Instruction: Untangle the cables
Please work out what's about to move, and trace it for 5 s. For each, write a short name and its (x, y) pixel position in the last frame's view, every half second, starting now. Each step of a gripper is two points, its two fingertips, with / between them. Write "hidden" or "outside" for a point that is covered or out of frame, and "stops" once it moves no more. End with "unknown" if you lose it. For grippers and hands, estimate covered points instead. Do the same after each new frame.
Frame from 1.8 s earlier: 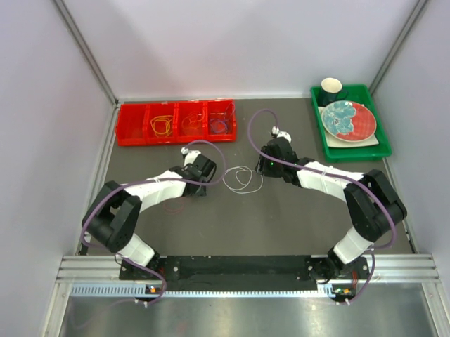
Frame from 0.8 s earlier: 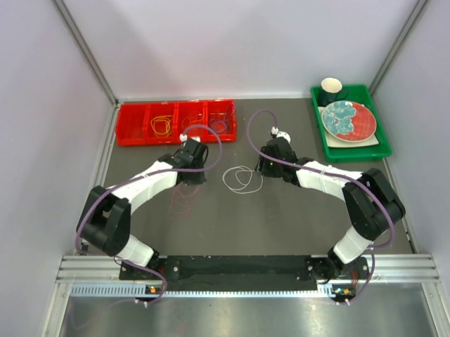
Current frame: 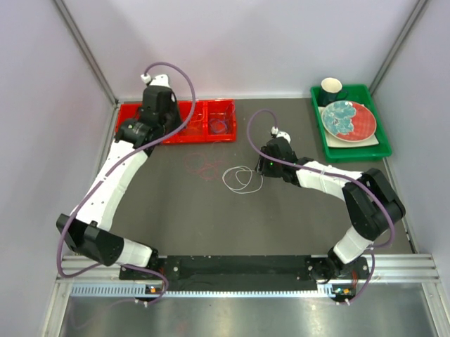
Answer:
thin pink cable: (204, 164) (204, 164) (204, 164) (204, 164) (204, 164) (204, 167) (204, 168) (202, 167) (197, 158) (182, 147) (176, 135)
robot's left gripper: (180, 121)/(180, 121) (181, 150)/(199, 146) (193, 167)/(212, 164) (195, 166)/(214, 166) (201, 167)/(218, 168) (208, 166)/(208, 166) (207, 168)/(207, 168) (205, 153)/(205, 153) (196, 138)/(196, 138) (173, 106)/(173, 106) (165, 79)/(165, 79)

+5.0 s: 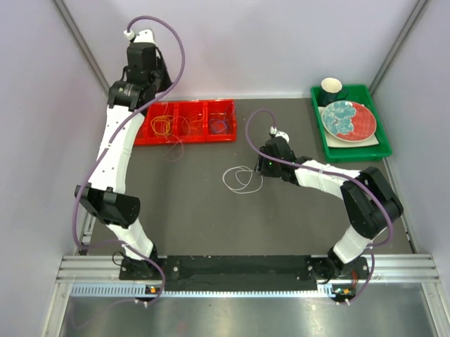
thin pink cable: (176, 133) (186, 155) (193, 171) (193, 171) (193, 171) (193, 173) (194, 175) (193, 163) (187, 148) (183, 144) (185, 144)
robot's left gripper: (166, 79)/(166, 79) (180, 152)/(185, 151) (173, 166)/(193, 163) (174, 163)/(192, 162) (175, 159)/(192, 160) (182, 164)/(191, 163) (187, 169)/(187, 169) (185, 136)/(185, 136) (166, 91)/(166, 91) (172, 103)/(172, 103) (189, 97)/(189, 97)

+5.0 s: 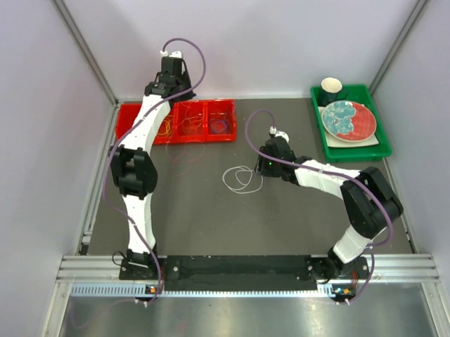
robot's left gripper: (190, 95)/(190, 95) (185, 110)/(204, 105) (164, 129)/(186, 123) (159, 156)/(180, 151) (163, 154)/(184, 150) (169, 155)/(187, 152) (180, 146)/(180, 146) (173, 137)/(173, 137) (158, 159)/(178, 154) (170, 161)/(176, 159) (175, 158)/(175, 158)

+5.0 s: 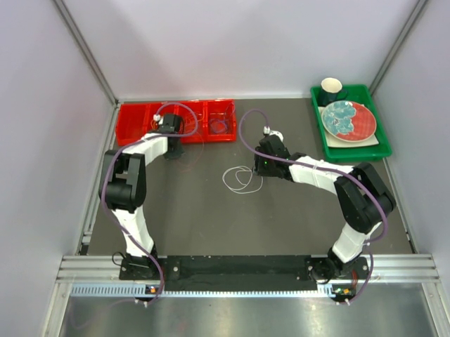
thin pink cable: (187, 146) (188, 135) (187, 130) (190, 136) (191, 139) (191, 139) (191, 139) (191, 138) (191, 134) (191, 113) (192, 112)
robot's left gripper: (175, 157)/(175, 157) (176, 111)/(176, 111) (178, 79)/(178, 79) (184, 121)/(184, 121) (178, 127)/(193, 122) (167, 144)/(183, 139) (173, 151)/(185, 148) (180, 147)/(180, 147) (178, 137)/(178, 137) (175, 74)/(175, 74) (177, 78)/(177, 78)

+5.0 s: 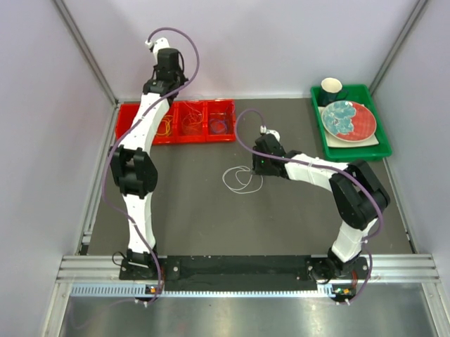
white cable: (243, 180) (243, 180) (243, 180) (243, 180) (243, 180) (238, 175) (203, 146) (157, 102) (137, 75) (152, 97) (158, 110)
robot's left gripper: (177, 78)/(177, 78) (178, 104)/(197, 98) (211, 127)/(230, 127) (217, 160)/(233, 162) (218, 177)/(228, 178) (222, 176)/(222, 176) (187, 135)/(187, 135) (132, 80)/(132, 80) (118, 62)/(118, 62) (137, 79)/(137, 79) (144, 99)/(144, 99)
robot's right gripper: (252, 170)/(261, 170) (252, 171)/(261, 171) (255, 170)/(264, 171) (276, 167)/(285, 170) (274, 166)/(283, 169) (273, 167)/(281, 170) (272, 166)/(280, 170) (271, 166)/(280, 169) stops

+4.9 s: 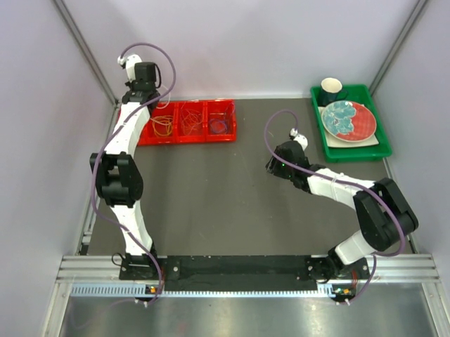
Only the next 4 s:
white cable: (157, 108) (159, 116) stops
robot's left gripper: (143, 96)/(143, 96) (149, 113)/(149, 113) (147, 112)/(167, 105) (158, 132)/(182, 125) (148, 174)/(171, 168) (147, 168)/(170, 165) stops
robot's right gripper: (268, 165)/(276, 168) (268, 165)/(276, 168) (267, 165)/(276, 168) (267, 165)/(275, 168) (263, 165)/(273, 168) (256, 166)/(271, 168) (251, 165)/(269, 165) (245, 165)/(264, 164) (240, 168)/(257, 165)

